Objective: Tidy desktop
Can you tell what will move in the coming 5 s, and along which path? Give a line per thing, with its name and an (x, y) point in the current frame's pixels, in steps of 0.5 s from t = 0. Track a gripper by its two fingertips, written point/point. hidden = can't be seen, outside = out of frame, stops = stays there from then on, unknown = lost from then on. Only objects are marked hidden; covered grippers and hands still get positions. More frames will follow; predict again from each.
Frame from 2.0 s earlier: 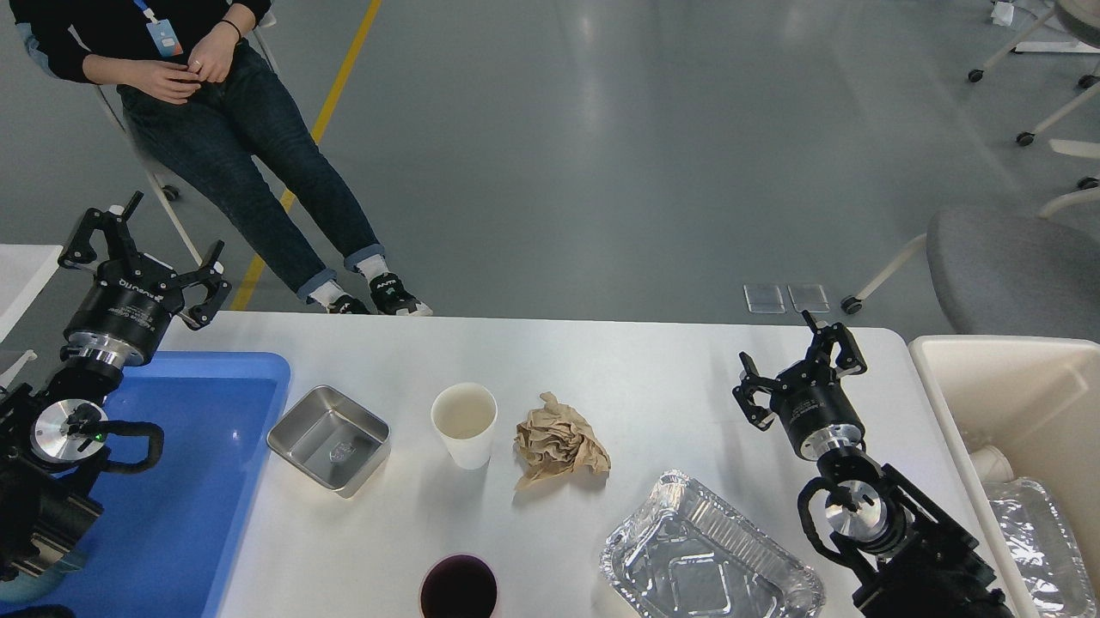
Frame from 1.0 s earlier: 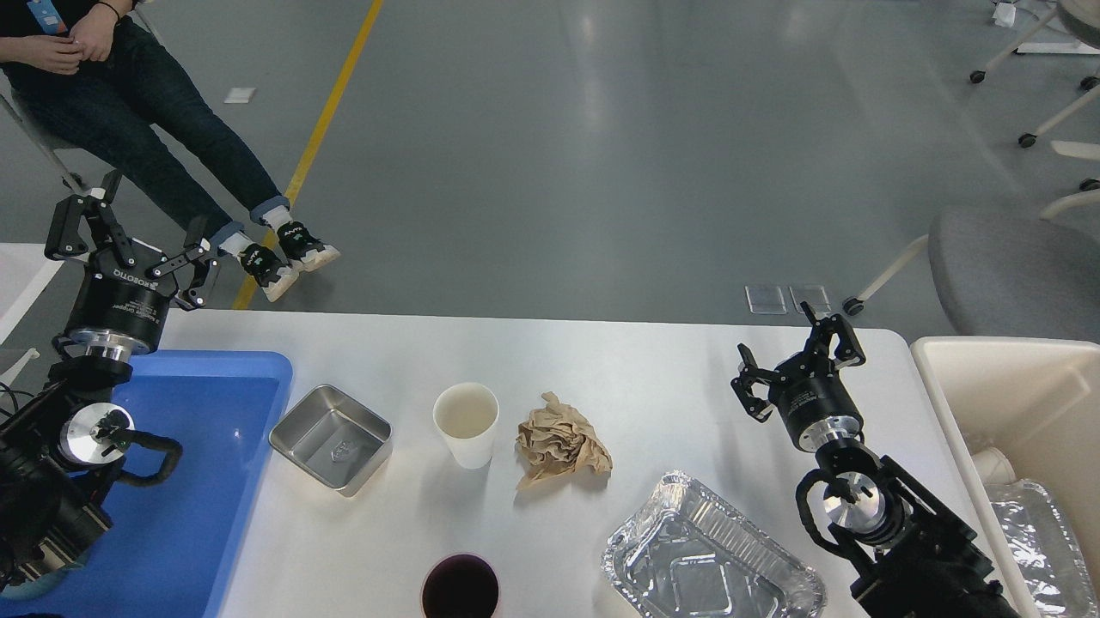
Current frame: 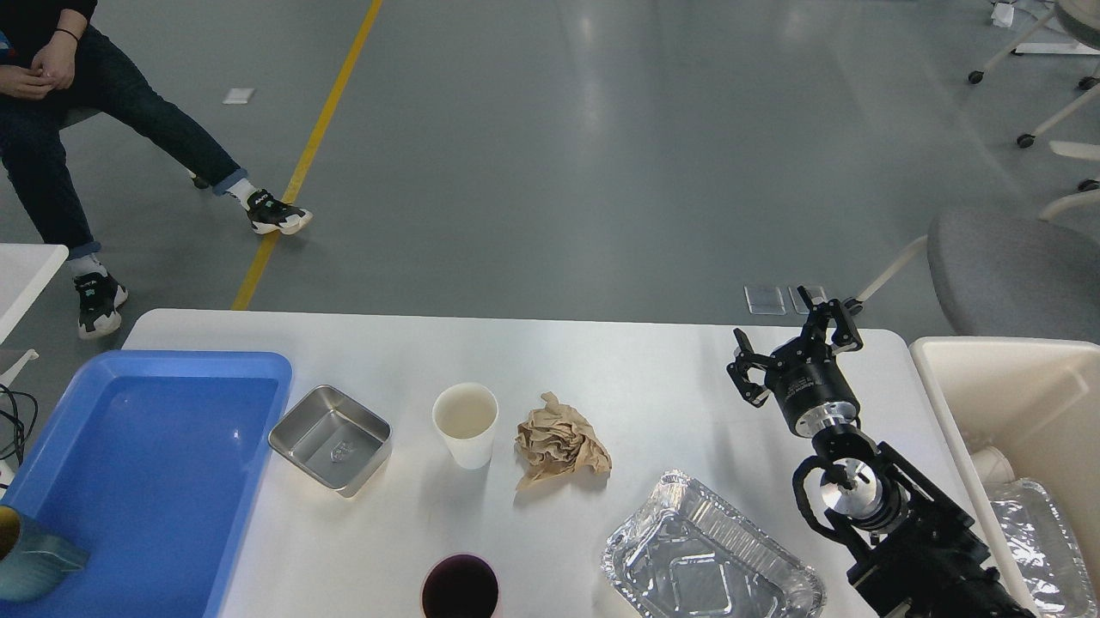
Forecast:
robot's left gripper: outside outside outside outside (32, 405)/outside (77, 393)/(2, 418) (312, 417)/(253, 418) (430, 502)/(375, 485) (464, 531)/(411, 506) (469, 576)/(416, 545) (465, 581)/(412, 550)
robot's right gripper: (796, 284)/(739, 322) (797, 280)/(739, 318) (801, 278)/(744, 317) (802, 278)/(744, 317) (811, 276)/(753, 315) (812, 277)/(754, 316) (820, 279)/(762, 318) (842, 266)/(782, 306) (854, 255)/(794, 296) (860, 253)/(799, 294) (869, 252)/(808, 293)

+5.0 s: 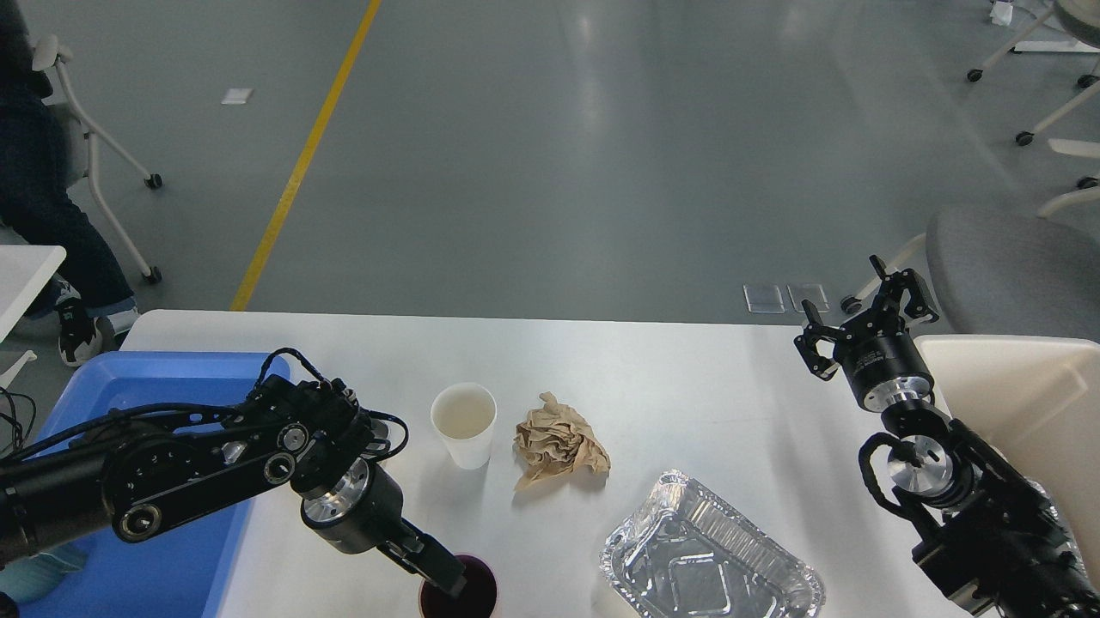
pink mug: (462, 603) (462, 603) (463, 601) (464, 599) (461, 452) (452, 252) (302, 27) (114, 181) (116, 389) (93, 544) (94, 553)
robot's left gripper: (465, 580)/(411, 549) (465, 594)/(438, 575) (456, 593)/(446, 586) (454, 581)/(454, 581) (478, 503)/(478, 503) (438, 209)/(438, 209) outside (70, 166)/(70, 166) (92, 377)/(92, 377) (72, 533)/(72, 533) (10, 571)/(10, 571)
robot's right gripper: (869, 252)/(808, 293) (872, 253)/(811, 294) (878, 256)/(816, 297) (878, 258)/(817, 299) (891, 258)/(830, 299) (899, 254)/(837, 296) (904, 243)/(842, 286) (917, 237)/(853, 281) (911, 234)/(848, 277) (913, 226)/(849, 270) (897, 235)/(834, 278)

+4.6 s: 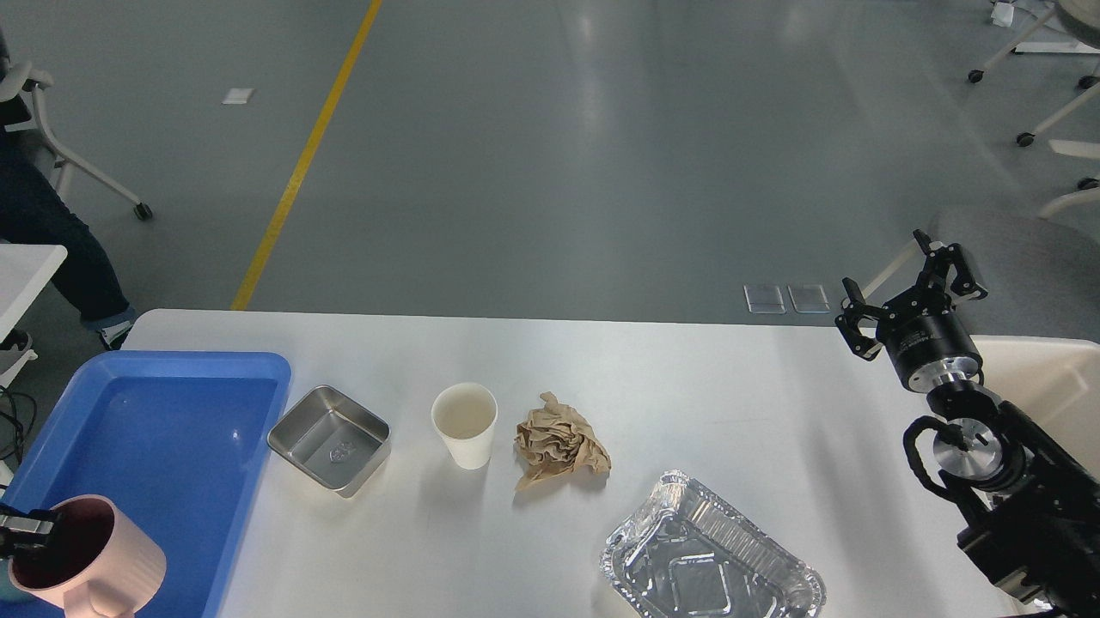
pink mug: (89, 560) (94, 552) (99, 545) (146, 539) (143, 557) (144, 563) (140, 569) stops
robot's left gripper: (63, 546)/(63, 546) (11, 570)/(11, 570) (63, 535)/(63, 535) (114, 535)/(114, 535) (133, 550)/(82, 555) (145, 557)/(65, 567) (142, 562)/(61, 572) (132, 558)/(50, 568) (126, 548)/(44, 560) (133, 520)/(53, 535) (203, 397)/(141, 427)
robot's right gripper: (913, 227)/(849, 270) (896, 236)/(833, 279) stops

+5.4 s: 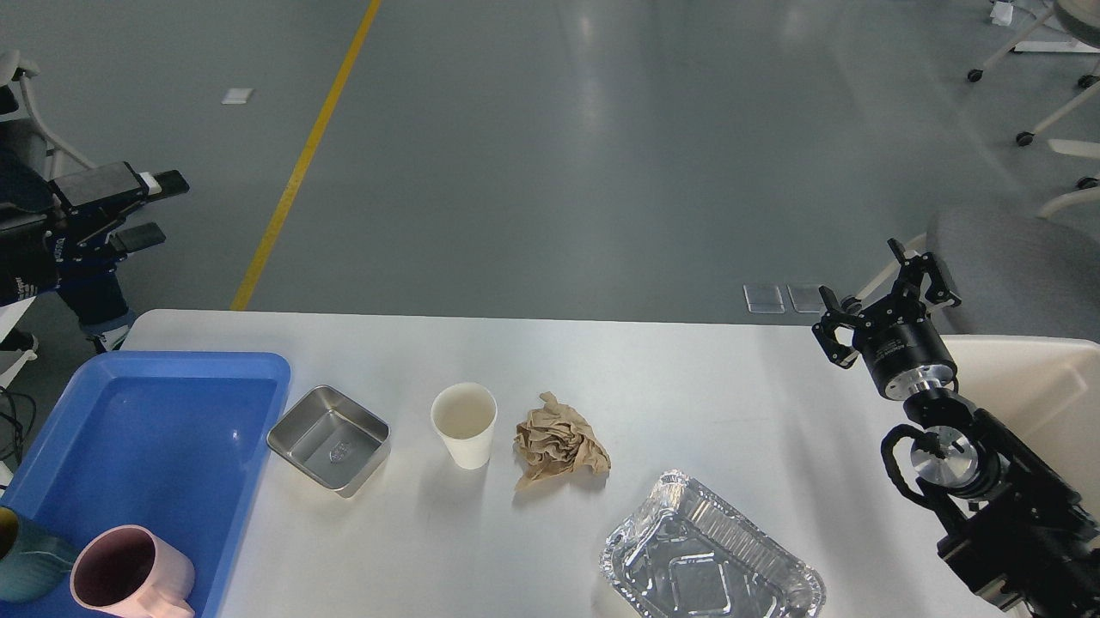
robot's left gripper: (188, 180)/(164, 226) (164, 323)/(120, 357) outside outside (123, 333)/(58, 366) (270, 375)/(209, 395) (299, 385)/(237, 399) (336, 390)/(278, 406) (324, 395)/(266, 410) (316, 412)/(281, 420) (302, 425)/(277, 429)
robot's right gripper: (888, 235)/(826, 279) (887, 233)/(824, 276) (886, 231)/(823, 275) (886, 230)/(823, 274) (885, 233)/(823, 277) (884, 243)/(822, 286) (873, 252)/(812, 294) (872, 254)/(812, 296) stops

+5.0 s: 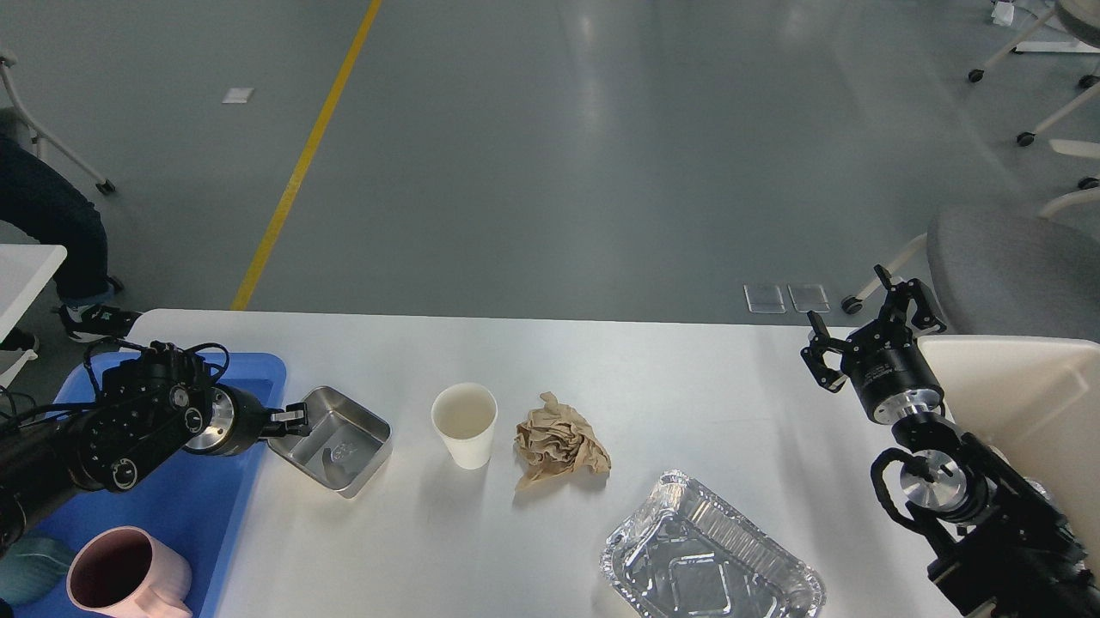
small stainless steel container: (330, 441) (333, 438) (337, 409) (349, 360) (194, 300) (13, 47) (26, 185) (62, 291) (103, 360) (130, 387) (154, 411)
robot's left gripper: (302, 424)/(277, 429) (293, 423)/(281, 426) (287, 425)/(287, 425) (298, 376)/(298, 376) (105, 304)/(105, 304) outside outside outside (51, 398)/(51, 398) (84, 428)/(84, 428) (107, 447)/(107, 447)

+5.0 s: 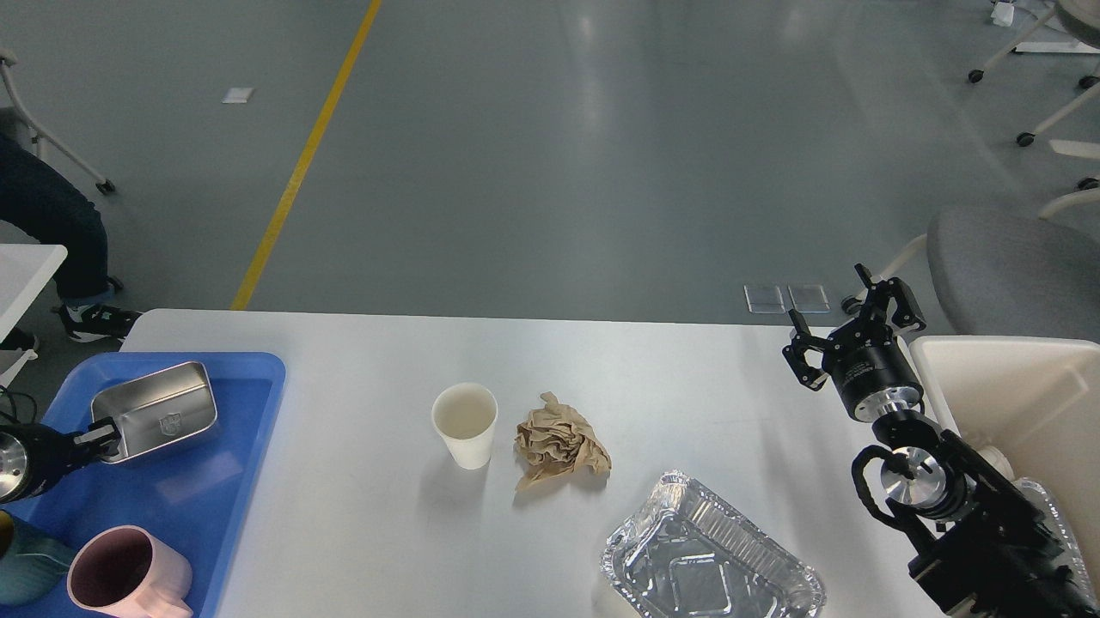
small stainless steel container: (155, 412) (180, 421) stops
robot's left gripper: (108, 447)/(108, 447) (142, 439)/(112, 455) (138, 423)/(86, 461) outside (211, 132)/(260, 198) (279, 285)/(343, 317) (265, 317)/(330, 348) (264, 324)/(328, 354) (285, 337)/(346, 371) (284, 346)/(343, 381) (281, 347)/(338, 385)
robot's right gripper: (854, 261)/(795, 302) (854, 263)/(794, 305) (847, 264)/(788, 305) (846, 260)/(786, 302) (837, 261)/(778, 303) (803, 230)/(747, 274) (753, 218)/(713, 271) (786, 275)/(801, 316) (947, 328)/(1004, 331) (994, 334)/(1061, 331) (980, 545)/(1051, 544)

